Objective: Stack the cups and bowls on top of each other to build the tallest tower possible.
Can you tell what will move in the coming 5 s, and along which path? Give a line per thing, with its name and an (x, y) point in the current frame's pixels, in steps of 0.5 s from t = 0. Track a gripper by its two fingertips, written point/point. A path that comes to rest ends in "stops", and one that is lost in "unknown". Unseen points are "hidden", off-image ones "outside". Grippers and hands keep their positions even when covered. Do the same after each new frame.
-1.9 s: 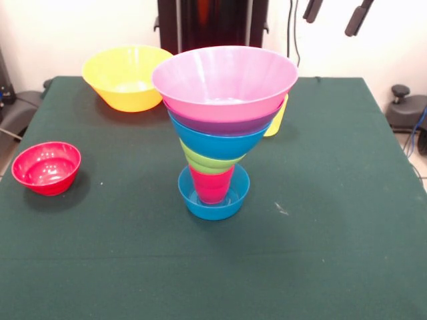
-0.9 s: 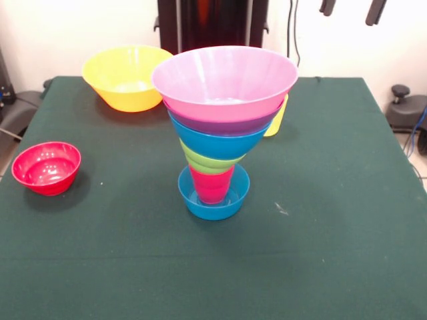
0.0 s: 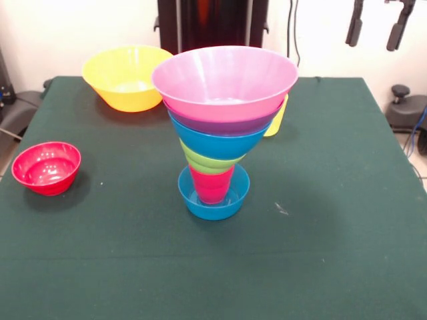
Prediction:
yellow cup: (270, 112) (270, 112) (270, 112) (270, 112) (270, 112) (270, 112) (265, 110) (260, 112) (267, 113) stops
gripper: (392, 49)/(362, 46) (377, 49)/(351, 45) (349, 56)/(325, 52) (313, 62)/(291, 58) (289, 70)/(267, 66) (262, 87)/(241, 84) (247, 90)/(228, 87) (240, 88)/(234, 87) (237, 89)/(237, 89) (235, 90)/(235, 90) (234, 91)/(234, 91)

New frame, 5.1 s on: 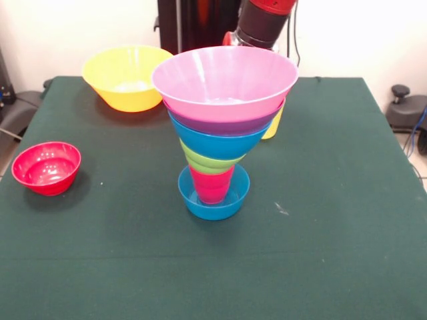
gripper: (234, 91)/(234, 91) (246, 92)/(246, 92) (262, 76)/(262, 76) (276, 65)/(276, 65) (299, 67)/(299, 67) (314, 66)/(305, 64) (318, 65)/(298, 61) (290, 66)/(270, 60) (247, 69)/(228, 62) (238, 93)/(221, 89) (238, 110)/(221, 107)

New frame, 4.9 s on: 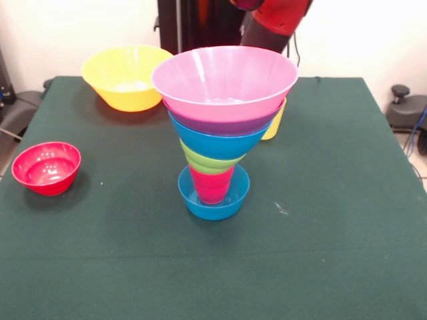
gripper: (238, 109)/(221, 106) (221, 110)/(215, 109) (215, 110)/(215, 110) (217, 109)/(217, 109) (232, 97)/(232, 97) (252, 87)/(252, 87) (276, 88)/(276, 88) (305, 90)/(305, 90) (331, 90)/(331, 90) (349, 89)/(331, 86) (346, 63)/(323, 58)

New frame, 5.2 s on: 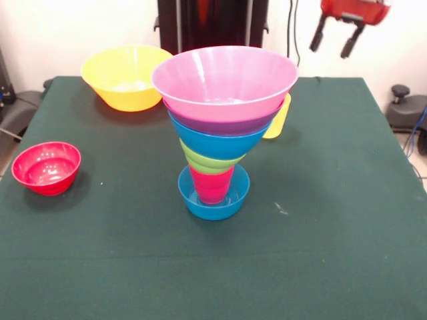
gripper: (340, 55)/(318, 50) (293, 35)/(271, 29) (256, 44)/(236, 38) (230, 54)/(211, 49) (203, 54)/(182, 47) (183, 60)/(163, 54) (188, 73)/(169, 69) (190, 84)/(171, 81) (183, 87)/(165, 84) (172, 88)/(154, 85) (164, 92)/(147, 90)

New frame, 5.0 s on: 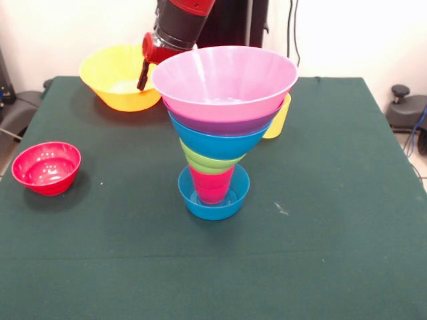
large yellow bowl: (126, 77) (124, 78) (122, 78) (120, 78) (111, 79) (100, 78) (108, 74) (122, 78) stops
gripper: (164, 93)/(147, 91) (162, 93)/(144, 91) (160, 92)/(142, 90) (164, 93)/(146, 90) (151, 89)/(151, 89) (152, 88)/(152, 88) (153, 88)/(153, 88) (160, 90)/(140, 84) (158, 88)/(138, 82) (162, 90)/(143, 85) (168, 90)/(152, 86)

